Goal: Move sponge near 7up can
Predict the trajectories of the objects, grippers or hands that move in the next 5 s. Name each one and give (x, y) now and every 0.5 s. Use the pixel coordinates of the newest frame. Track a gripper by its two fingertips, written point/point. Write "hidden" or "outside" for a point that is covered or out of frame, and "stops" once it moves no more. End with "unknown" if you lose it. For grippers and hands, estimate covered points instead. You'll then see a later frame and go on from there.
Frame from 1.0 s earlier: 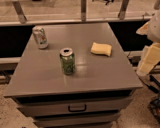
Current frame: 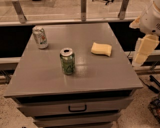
yellow sponge: (101, 49) (101, 49) (101, 49) (101, 49) (101, 49) (101, 50) (101, 51) (101, 51) (100, 51) (97, 41) (92, 32)
robot gripper: (136, 65)/(130, 26) (126, 57)/(120, 23) (115, 52)/(110, 24) (109, 54)/(106, 28) (105, 56)/(103, 35) (103, 56)/(102, 41) (102, 56)/(102, 47) (102, 56)/(101, 47) (102, 56)/(101, 47) (99, 46)/(98, 37) (93, 38)/(92, 28)

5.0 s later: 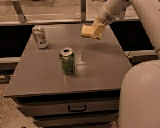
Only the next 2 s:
yellow sponge: (92, 32) (81, 31) (70, 33) (66, 35) (61, 36)
robot gripper: (93, 38)/(92, 28) (83, 36)/(82, 27) (72, 38)/(70, 29) (68, 39)/(66, 30) (64, 40)/(61, 31)

